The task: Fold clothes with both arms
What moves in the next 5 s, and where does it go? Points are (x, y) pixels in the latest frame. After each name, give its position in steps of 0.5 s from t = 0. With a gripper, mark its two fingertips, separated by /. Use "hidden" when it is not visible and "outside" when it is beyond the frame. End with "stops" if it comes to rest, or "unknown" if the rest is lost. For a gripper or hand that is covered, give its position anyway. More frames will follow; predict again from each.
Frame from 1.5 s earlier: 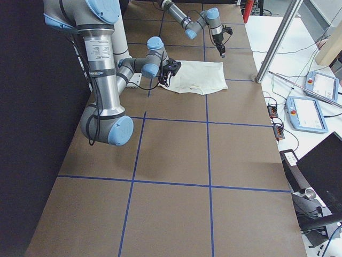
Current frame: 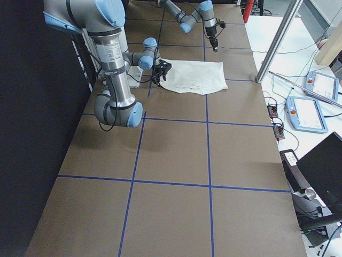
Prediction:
white cloth garment: (194, 77) (194, 77) (194, 77) (194, 77) (193, 77) (192, 78) (191, 78) (189, 78) stops
robot's left gripper: (215, 51)/(216, 52) (215, 51)/(216, 52) (214, 51)/(216, 52) (212, 49)/(214, 50) (185, 51)/(187, 52) (164, 58)/(167, 60) (159, 60)/(162, 62) (159, 62)/(159, 63) (157, 59)/(157, 59) (152, 51)/(152, 51) (166, 47)/(167, 47)
robot's right gripper: (165, 81)/(160, 86) (164, 84)/(160, 88) (160, 86)/(160, 86) (160, 83)/(160, 83) (159, 83)/(158, 83) (158, 83)/(158, 83) (158, 83)/(158, 83) (158, 83)/(158, 83) (154, 83)/(154, 83) (149, 79)/(149, 79) (165, 73)/(165, 73)

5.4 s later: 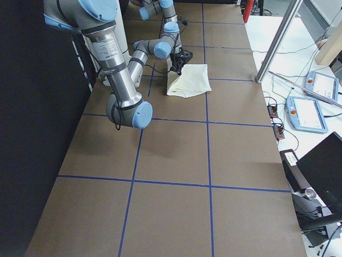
robot's left gripper: (182, 50)/(182, 50) (195, 55)/(195, 55) (199, 59)/(199, 59) (203, 61)/(203, 61) (205, 56)/(206, 57) (199, 56)/(199, 56) (192, 61)/(192, 61) (181, 64)/(181, 64) (169, 61)/(169, 61) (177, 57)/(177, 57) (181, 63)/(181, 63)
robot's right gripper: (182, 75)/(182, 75) (192, 79)/(192, 79) (196, 84)/(196, 84) (199, 87)/(199, 87) (199, 88)/(199, 88) (199, 87)/(199, 87) (199, 87)/(199, 87) (199, 87)/(199, 87) (199, 87)/(199, 87) (201, 87)/(200, 88) (204, 82)/(198, 89)

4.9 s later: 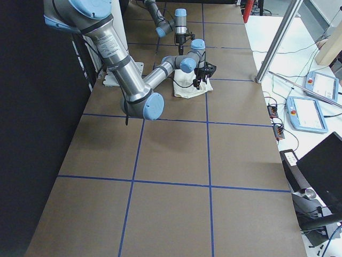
robot's left gripper: (181, 61)/(181, 61) (180, 66)/(180, 66) (180, 65)/(180, 65) (180, 63)/(180, 63) (178, 59)/(178, 59) (180, 48)/(180, 48) (190, 24)/(190, 24) (198, 1)/(198, 1) outside outside outside
robot's right gripper: (203, 83)/(198, 89) (204, 81)/(198, 89) (204, 78)/(198, 87) (204, 78)/(198, 87) (204, 79)/(198, 88) (203, 86)/(198, 95) (203, 111)/(200, 124) (198, 139)/(197, 156) (195, 145)/(195, 163) stops

